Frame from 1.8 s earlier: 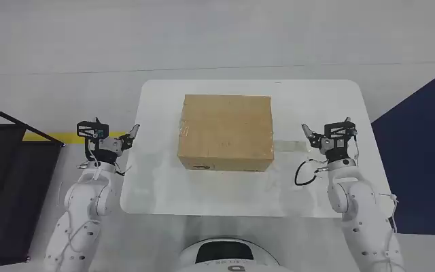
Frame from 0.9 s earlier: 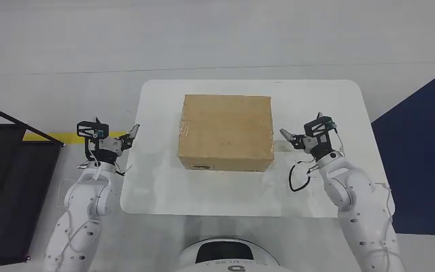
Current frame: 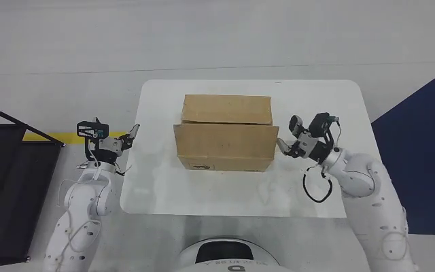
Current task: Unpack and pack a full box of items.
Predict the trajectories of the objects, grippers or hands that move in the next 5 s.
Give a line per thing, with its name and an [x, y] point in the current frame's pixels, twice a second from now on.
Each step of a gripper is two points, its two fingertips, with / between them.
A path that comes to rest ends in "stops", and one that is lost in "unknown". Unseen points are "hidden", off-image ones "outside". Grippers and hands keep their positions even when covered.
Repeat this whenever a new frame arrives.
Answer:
robot's right gripper: [268, 146]/[288, 119] [271, 167]/[279, 131] [267, 184]/[277, 145] [270, 174]/[287, 138] [278, 142]/[309, 111] [261, 143]/[290, 114] [262, 125]/[299, 103] [260, 95]/[303, 76] [250, 90]/[286, 73] [245, 82]/[284, 69] [242, 86]/[283, 73]

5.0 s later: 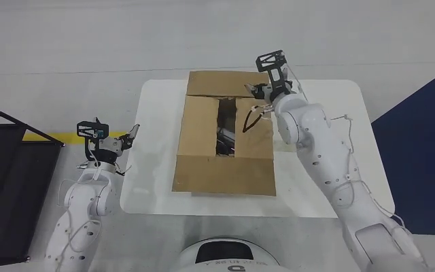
robot's left gripper: [95, 119]/[140, 126] [95, 119]/[140, 126] [95, 119]/[140, 126] [95, 119]/[140, 126] [94, 119]/[139, 125] [4, 79]/[76, 72] [81, 57]/[139, 68] [80, 57]/[139, 67] [111, 97]/[154, 106] [129, 108]/[166, 120] [122, 90]/[162, 100]
robot's right gripper: [242, 86]/[283, 73] [209, 134]/[230, 115] [195, 137]/[214, 126] [180, 127]/[187, 123] [146, 139]/[157, 131] [146, 137]/[161, 129] [176, 76]/[196, 66] [196, 70]/[213, 57] [234, 60]/[245, 53] [257, 68]/[268, 70] [263, 87]/[271, 97]

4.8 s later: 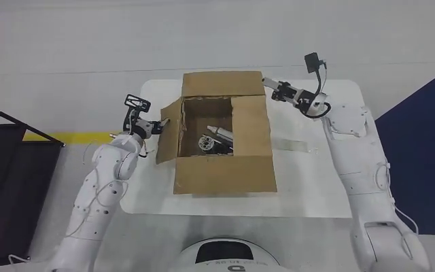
robot's left gripper: [134, 107]/[170, 120] [147, 86]/[187, 104] [200, 111]/[228, 139] [221, 107]/[253, 132] [240, 102]/[273, 130] [244, 100]/[277, 126] [197, 82]/[237, 100] [130, 97]/[173, 101] [120, 109]/[161, 112] [141, 103]/[178, 112] [155, 87]/[192, 98]
robot's right gripper: [262, 80]/[273, 88] [268, 95]/[273, 108] [271, 104]/[269, 117] [271, 106]/[265, 121] [322, 99]/[301, 107] [340, 105]/[316, 103] [303, 104]/[290, 101] [278, 102]/[278, 111] [272, 95]/[274, 108] [275, 100]/[277, 114] [283, 107]/[283, 121]

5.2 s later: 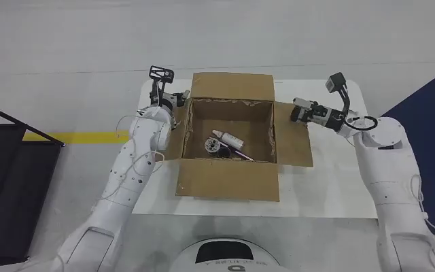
white spray bottle: [228, 139] [228, 139] [228, 139] [228, 139] [228, 139] [226, 133] [241, 120] [284, 120] [326, 114] [344, 109] [344, 112]
robot's left gripper: [153, 83]/[190, 92] [122, 94]/[161, 93] stops
robot's right gripper: [293, 100]/[290, 111] [293, 87]/[284, 89] [231, 127]/[252, 110] [227, 137]/[239, 126] [223, 144]/[235, 133] [224, 142]/[230, 136] [224, 119]/[228, 115] [298, 118]/[301, 115] [300, 118]/[303, 115] [351, 106]/[354, 105] [346, 107]/[351, 107]

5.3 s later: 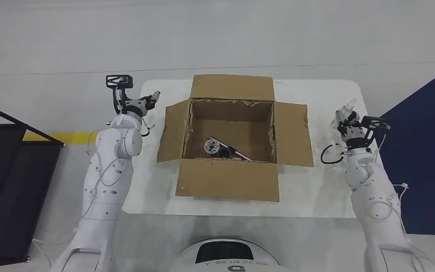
white spray bottle: [344, 114] [345, 118] [344, 122] [342, 127] [341, 131] [338, 133] [337, 134] [337, 134] [337, 134] hidden hidden
robot's right gripper: [341, 110]/[347, 111] [344, 113]/[350, 114] [343, 117]/[349, 118] [340, 124]/[345, 124] [339, 129]/[344, 129] [333, 130]/[347, 131] [330, 129]/[355, 132] [352, 112]/[372, 117] [314, 119]/[329, 109] [256, 129]/[273, 106] [228, 135]/[246, 109]

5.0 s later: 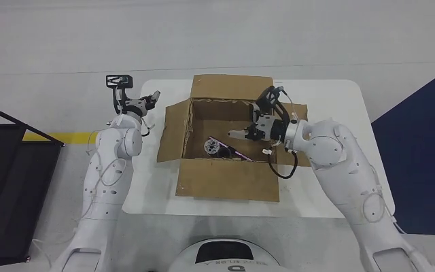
small dark cup: [224, 152] [224, 152] [224, 152] [224, 152] [222, 148] [281, 111] [316, 117] [351, 123] [356, 128] [354, 133] [352, 137]
pink and black pen: [230, 149] [230, 149] [230, 149] [230, 149] [235, 147] [239, 142] stops
robot's right gripper: [228, 135]/[246, 109] [222, 141]/[243, 120] [220, 149]/[228, 142] [226, 153]/[235, 146] [227, 141]/[227, 141] [286, 109]/[287, 109] [367, 125]/[367, 125] [364, 125]/[364, 125] [373, 133]/[373, 133] [367, 137]/[367, 137] [362, 138]/[362, 139]

